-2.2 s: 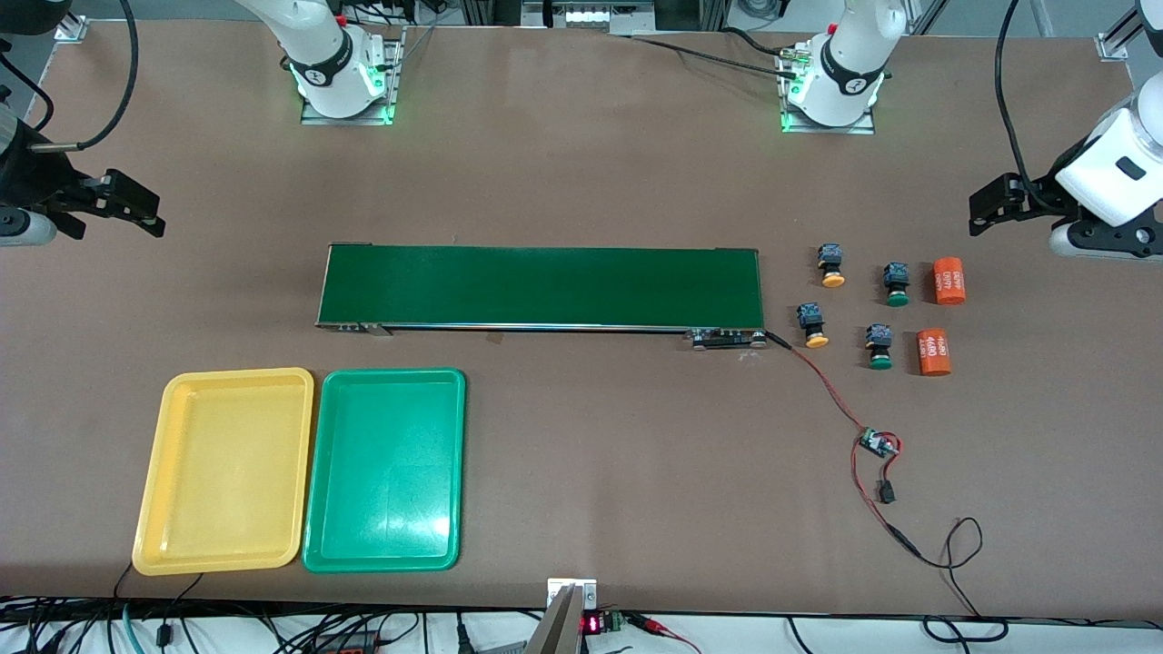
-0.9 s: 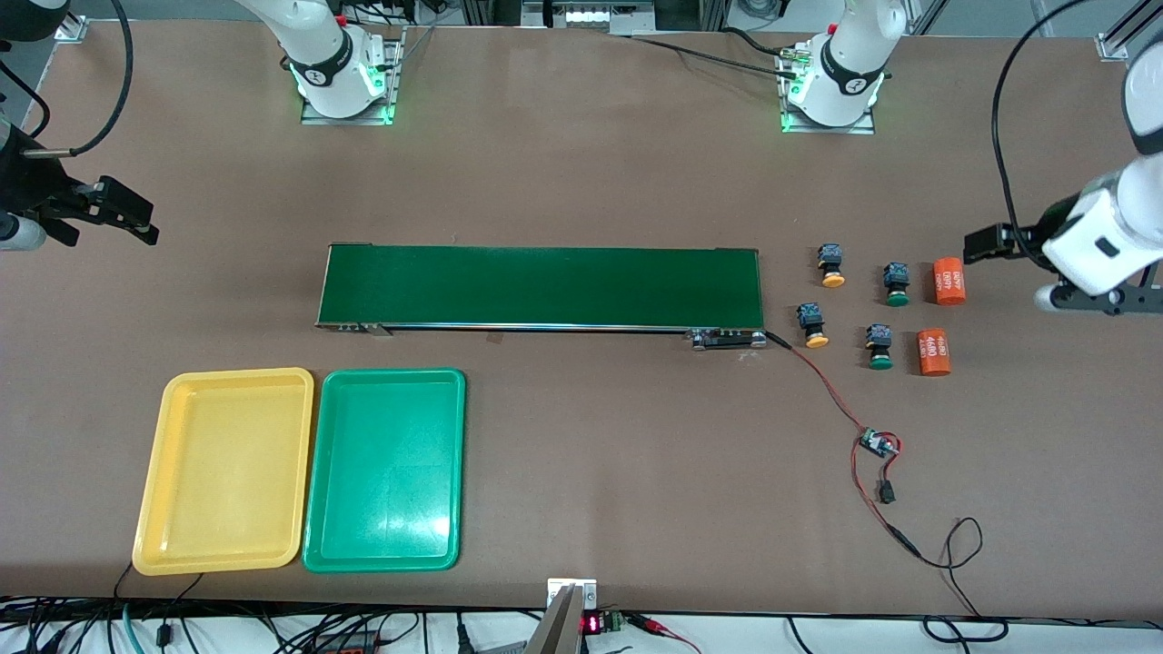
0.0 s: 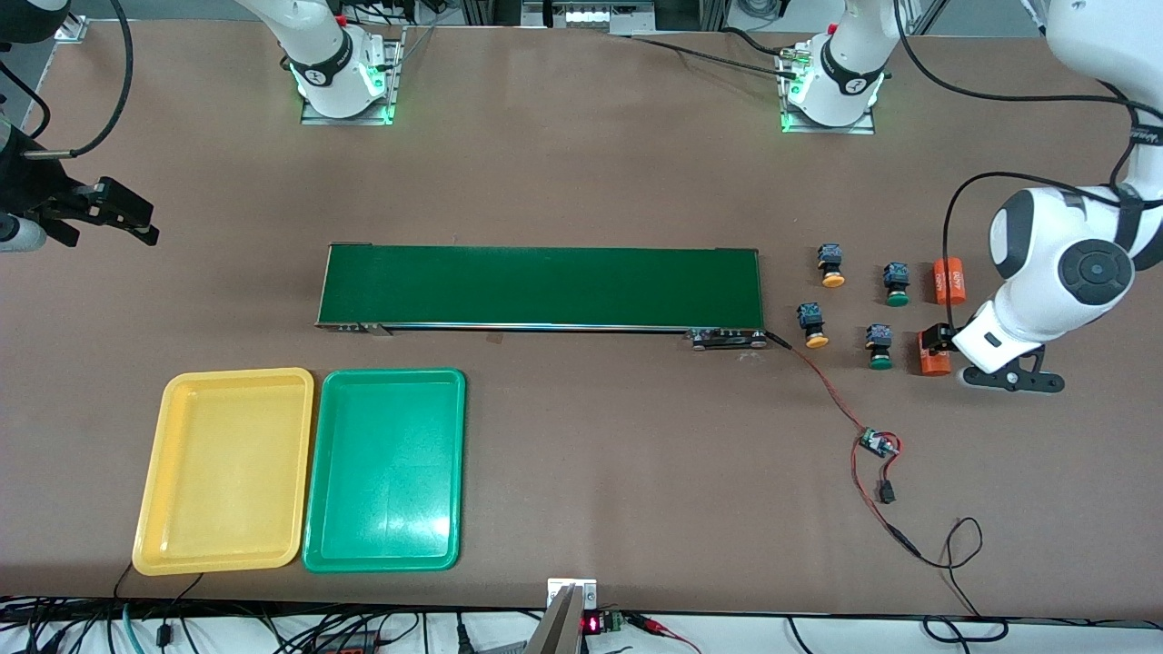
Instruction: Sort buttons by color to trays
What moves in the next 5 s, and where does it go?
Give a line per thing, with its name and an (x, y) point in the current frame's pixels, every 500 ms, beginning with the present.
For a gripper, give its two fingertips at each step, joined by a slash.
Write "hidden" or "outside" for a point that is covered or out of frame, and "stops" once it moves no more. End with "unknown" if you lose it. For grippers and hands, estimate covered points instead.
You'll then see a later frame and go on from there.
orange cylinder: (932, 351) (932, 351) (937, 354) (928, 345) (874, 314) (796, 304) (717, 294) (704, 292) (692, 290) (681, 288) (671, 287)
robot's left gripper: (933, 351)/(990, 355) (911, 356)/(961, 359) (917, 358)/(942, 360) (923, 349)/(951, 353) (855, 307)/(881, 316) (770, 282)/(785, 303) (722, 281)/(724, 307) (699, 275)/(698, 308) (722, 262)/(724, 311) (778, 282)/(810, 326) (796, 309)/(849, 321)

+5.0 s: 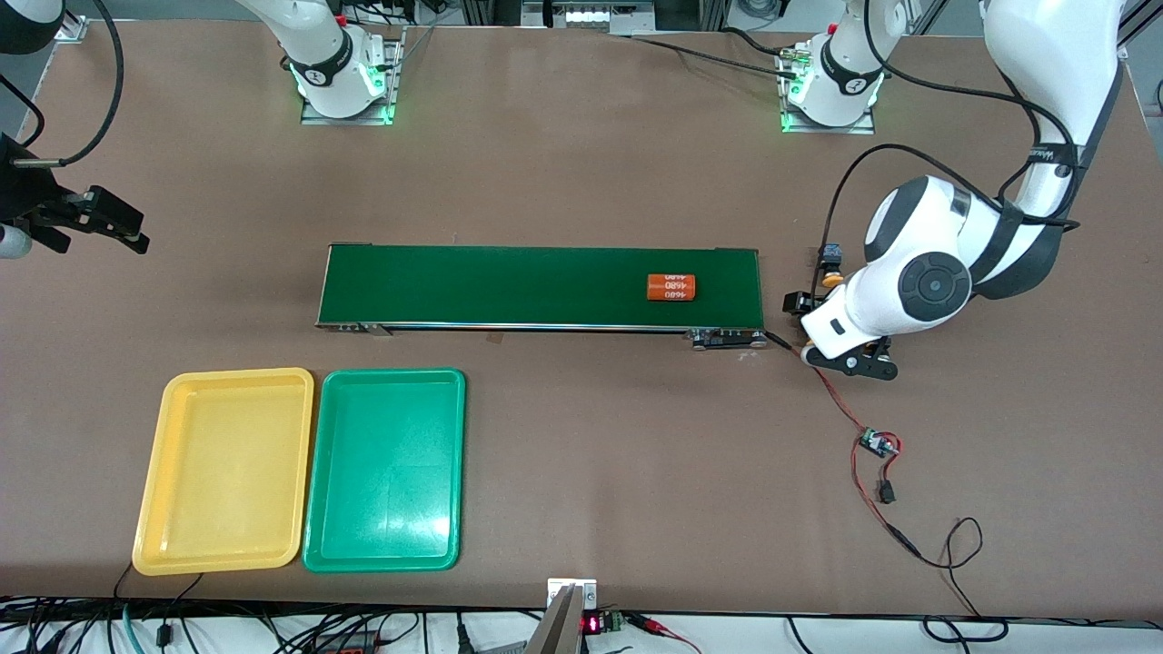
orange cylinder: (671, 287) (660, 287) (649, 287) (638, 287) (627, 286) (616, 285) (604, 285) (593, 285) (582, 283) (571, 283) (560, 283)
yellow push button: hidden (812, 325) (812, 325) (812, 325) hidden hidden hidden hidden (665, 285) (655, 285) (645, 285)
robot's left gripper: (795, 310)/(848, 319) (808, 316)/(859, 317) (796, 327)/(843, 325) (782, 320)/(822, 316) (806, 321)/(826, 318) (761, 299)/(784, 299) (684, 279)/(705, 280) (666, 277)/(696, 277) (669, 285)/(718, 282) (742, 282)/(798, 279) (841, 299)/(899, 305)

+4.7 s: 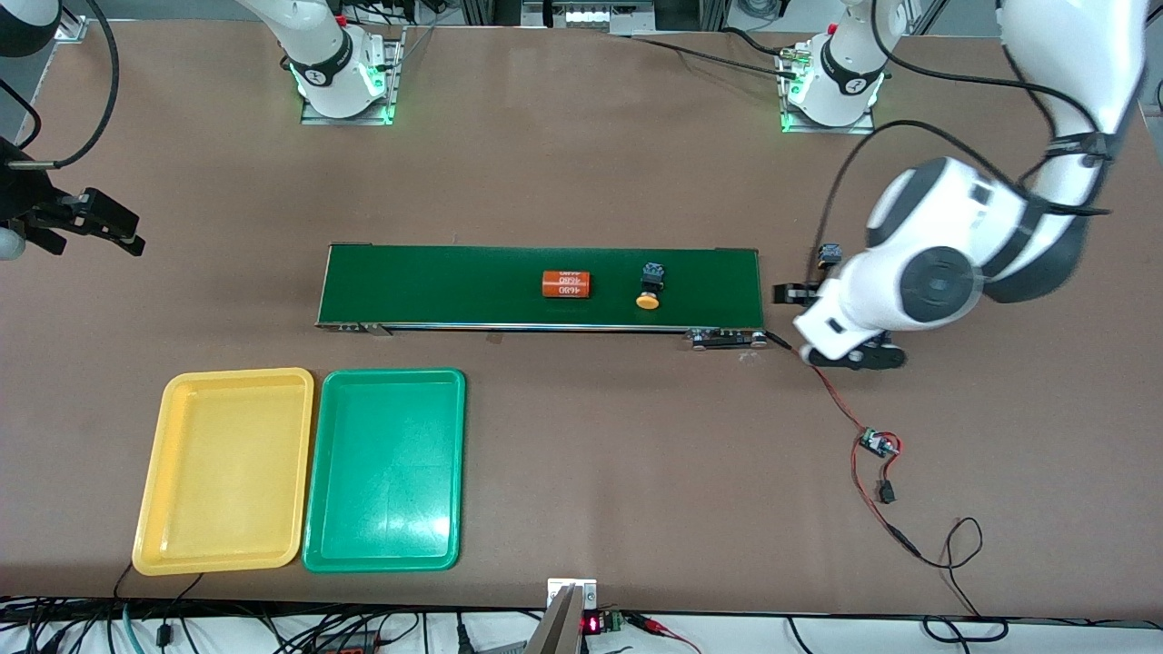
orange cylinder: (565, 283) (555, 283) (543, 283) (532, 283) (523, 283) (514, 283) (503, 283) (493, 282) (483, 282) (472, 282) (463, 282)
yellow push button: (651, 285) (640, 285) (628, 285) (617, 285) (607, 285) (597, 285) (588, 285) (578, 285) (568, 285) (558, 285) (547, 285)
yellow push button: (830, 265) (830, 265) hidden hidden hidden hidden hidden hidden (683, 287) (674, 287) (663, 287)
robot's left gripper: (787, 295)/(844, 296) (862, 286)/(917, 296) (823, 260)/(869, 270) (802, 252)/(845, 259) (815, 262)/(834, 264) (825, 270)/(847, 274) (729, 272)/(751, 275) (679, 279)/(699, 280) (689, 282)/(738, 284) (828, 287)/(882, 282) (939, 277)/(991, 284)
robot's right gripper: (65, 249)/(138, 250) (66, 249)/(138, 250) (65, 249)/(138, 250) (66, 249)/(138, 250) (65, 249)/(138, 250) (65, 249)/(138, 250) (65, 249)/(138, 250) (65, 249)/(138, 251) (63, 251)/(135, 253) (74, 264)/(145, 266) (115, 274)/(183, 273)

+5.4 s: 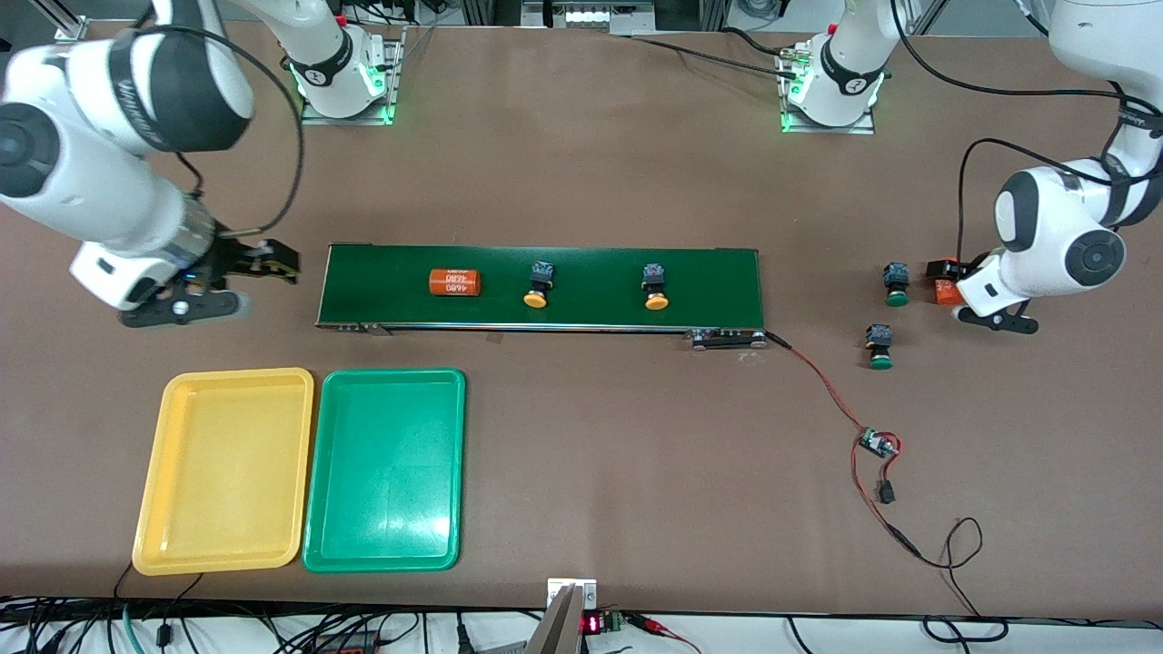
orange cylinder: (454, 282) (444, 282) (434, 282) (423, 282) (412, 282) (403, 282) (393, 282) (384, 282) hidden (362, 282) (356, 282)
yellow push button: (538, 285) (530, 285) (519, 285) (508, 285) (498, 285) (490, 285) (478, 285) (471, 284) (403, 322) (317, 371) (265, 410)
yellow push button: (654, 287) (644, 287) (634, 287) (624, 287) (614, 286) (604, 285) (596, 285) (586, 285) (576, 285) (566, 285) (556, 285)
orange cylinder: (949, 280) (950, 280) (959, 278) hidden hidden (731, 288) (702, 287) (695, 285) (684, 285) (674, 285) (663, 285)
robot's left gripper: (933, 275)/(980, 283) (928, 277)/(963, 285) (943, 276)/(968, 282) (892, 267)/(914, 282) (797, 273)/(810, 296) (724, 279)/(731, 303) (699, 279)/(704, 303) (703, 270)/(713, 317) (781, 270)/(812, 315) (859, 300)/(911, 324) (862, 333)/(913, 346)
robot's right gripper: (227, 287)/(290, 279) (324, 293)/(380, 284) (395, 293)/(449, 286) (448, 278)/(501, 278) (457, 276)/(508, 278) (451, 274)/(500, 276) (453, 274)/(495, 278) (462, 276)/(483, 278) (428, 307)/(451, 310) (320, 370)/(344, 373) (245, 401)/(270, 401)

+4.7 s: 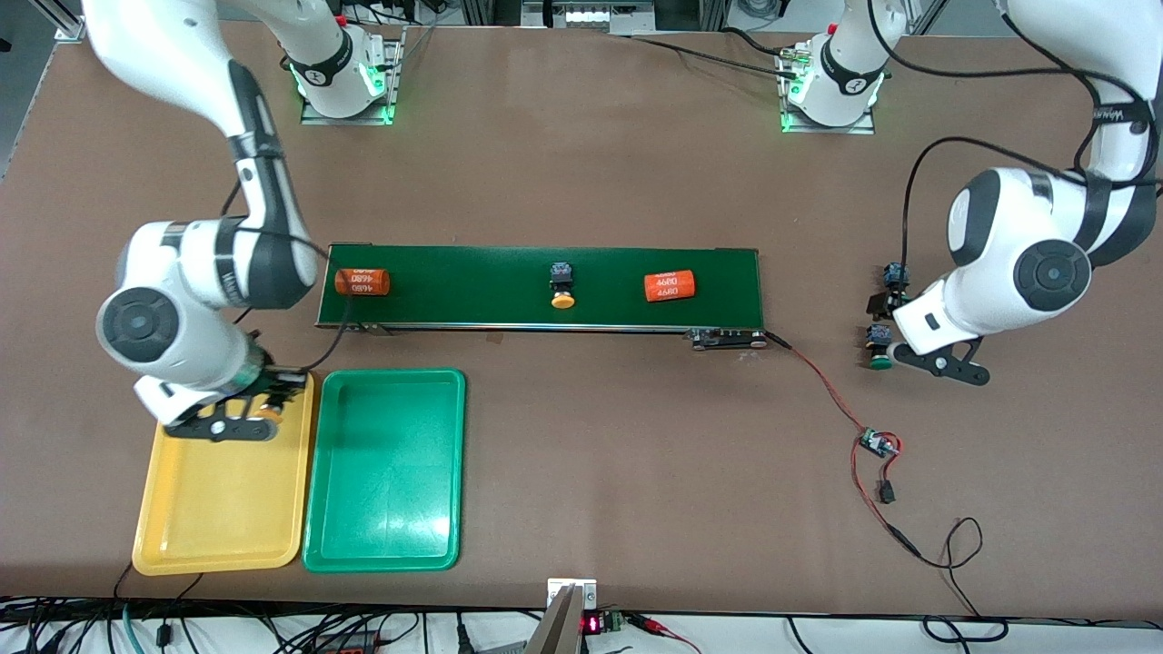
orange cylinder: (362, 282) (351, 282) (341, 282) (329, 283) (311, 292) (284, 297) (273, 296) (273, 296) (273, 296) (273, 296) hidden
yellow push button: (271, 398) (260, 422) (264, 437) (273, 441) stops
yellow push button: (561, 285) (551, 285) (541, 285) (530, 285) (519, 285) (509, 285) (499, 285) (490, 285) (484, 286) (448, 307) (342, 360)
orange cylinder: (669, 285) (658, 285) (648, 285) (638, 285) (627, 285) (617, 284) (606, 283) (596, 283) (586, 283) (576, 283) (565, 283)
green push button: (879, 345) (879, 345) hidden hidden hidden hidden hidden (674, 285) (669, 285) (660, 285) (648, 285)
robot's left gripper: (876, 317)/(930, 333) (863, 332)/(912, 344) (856, 337)/(903, 347) (866, 340)/(888, 345) (852, 324)/(874, 330) (760, 300)/(780, 310) (704, 278)/(724, 282) (666, 279)/(689, 280) (677, 278)/(726, 278) (803, 289)/(856, 281) (861, 268)/(910, 270)
robot's right gripper: (264, 388)/(289, 390) (247, 411)/(271, 410) (251, 429)/(273, 427) (248, 436)/(290, 431) (269, 394)/(323, 390) (372, 333)/(423, 331) (445, 294)/(495, 298) (455, 285)/(503, 289) (462, 283)/(497, 286) (455, 296)/(476, 299) (322, 365)/(344, 369)

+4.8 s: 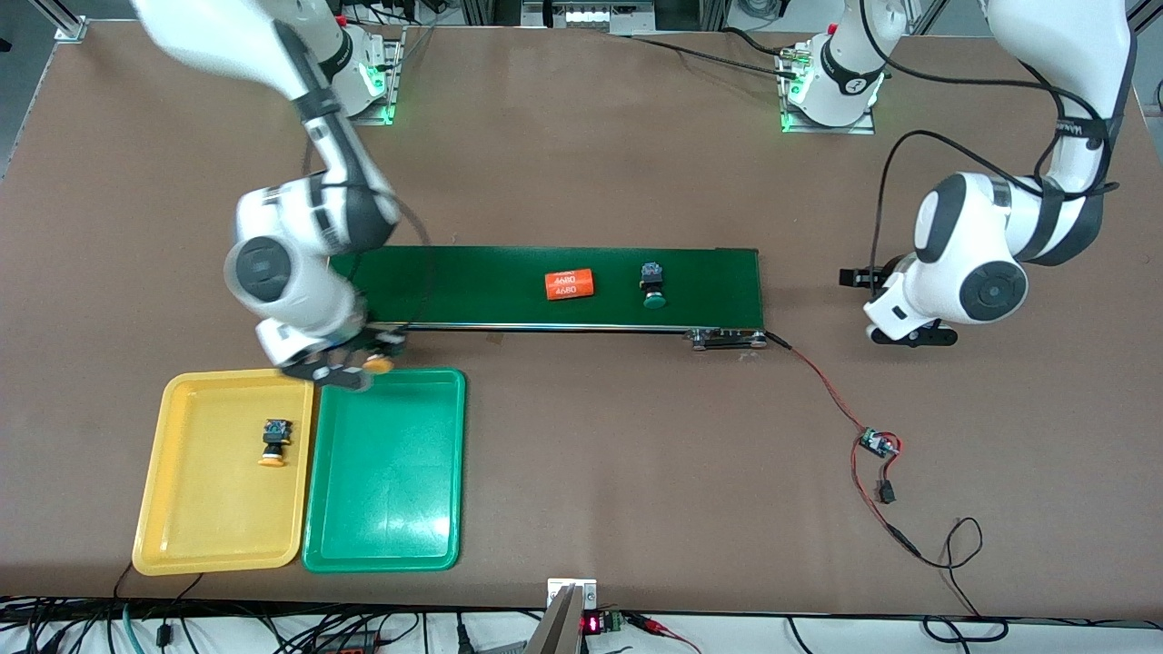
yellow push button: (376, 352) (285, 373) (231, 396) (224, 413) (228, 424) stops
orange cylinder: (569, 283) (558, 283) (548, 283) (536, 283) (524, 283) (514, 283) (502, 283) (492, 283) (481, 283) (473, 283) (461, 282)
green push button: (652, 285) (642, 285) (631, 285) (621, 285) (610, 285) (599, 285) (587, 285) (575, 283) (565, 283) (555, 283) (544, 283)
green push button: hidden (896, 283) (896, 283) (902, 286) (861, 296) hidden hidden (684, 296) (674, 296) (664, 296) (653, 296)
robot's left gripper: (848, 276)/(899, 276) (875, 274)/(921, 278) (873, 273)/(908, 277) (890, 266)/(910, 269) (821, 276)/(842, 282) (718, 280)/(739, 284) (686, 283)/(710, 287) (716, 272)/(767, 278) (845, 292)/(906, 293) (971, 255)/(1045, 256) (978, 236)/(1055, 238)
robot's right gripper: (371, 346)/(392, 350) (275, 374)/(297, 375) (214, 397)/(237, 394) (206, 421)/(228, 416) (210, 430)/(241, 423) (197, 409)/(248, 400) (207, 373)/(260, 366) (285, 323)/(340, 324) (373, 294)/(428, 294) (440, 274)/(492, 275) (480, 264)/(532, 266)

